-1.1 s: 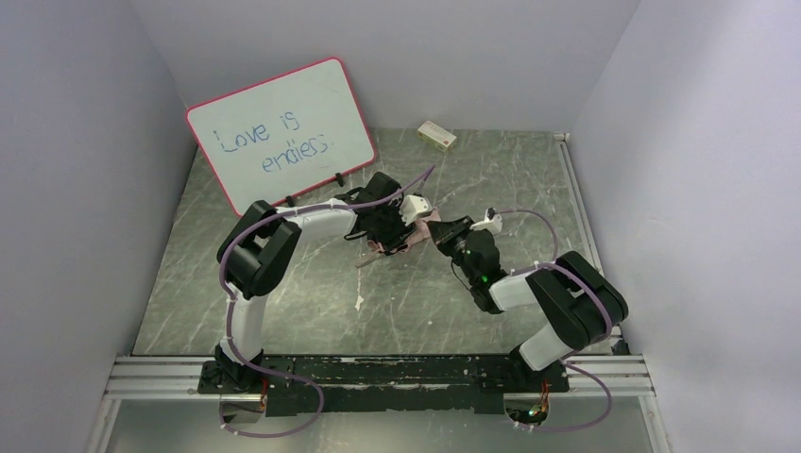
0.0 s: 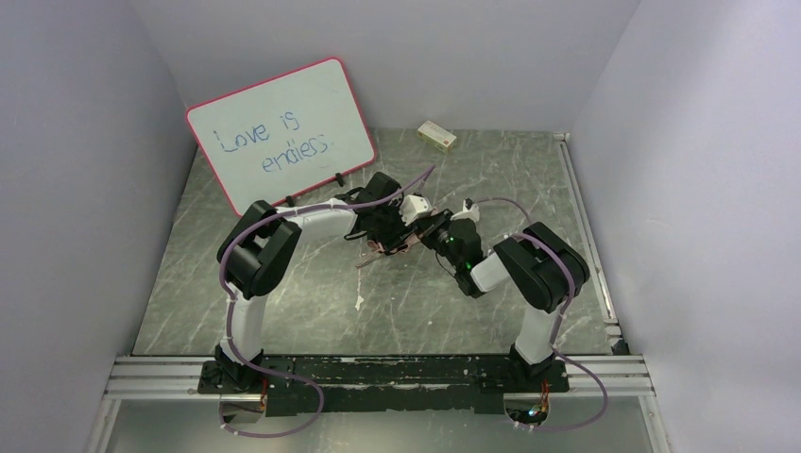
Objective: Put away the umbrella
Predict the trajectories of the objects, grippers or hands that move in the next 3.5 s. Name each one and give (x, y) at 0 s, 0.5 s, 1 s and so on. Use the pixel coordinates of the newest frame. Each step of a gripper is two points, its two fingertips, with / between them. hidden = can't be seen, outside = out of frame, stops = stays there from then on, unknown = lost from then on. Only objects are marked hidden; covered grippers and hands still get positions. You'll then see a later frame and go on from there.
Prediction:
folded pink umbrella: (404, 234) (404, 234) (398, 244) (389, 260) stops
robot's left gripper: (397, 235)/(403, 248) (397, 235)/(403, 248) (393, 239)/(398, 251) (374, 258)/(384, 282) (354, 223)/(377, 251) (271, 220)/(311, 226) (245, 233)/(287, 233) (236, 236)/(279, 234)
robot's right gripper: (410, 219)/(410, 219) (412, 218)/(412, 218) (446, 218)/(447, 219) (460, 230)/(468, 234) (459, 223)/(492, 234) (467, 222)/(506, 226) (480, 223)/(520, 227) (479, 221)/(518, 225)

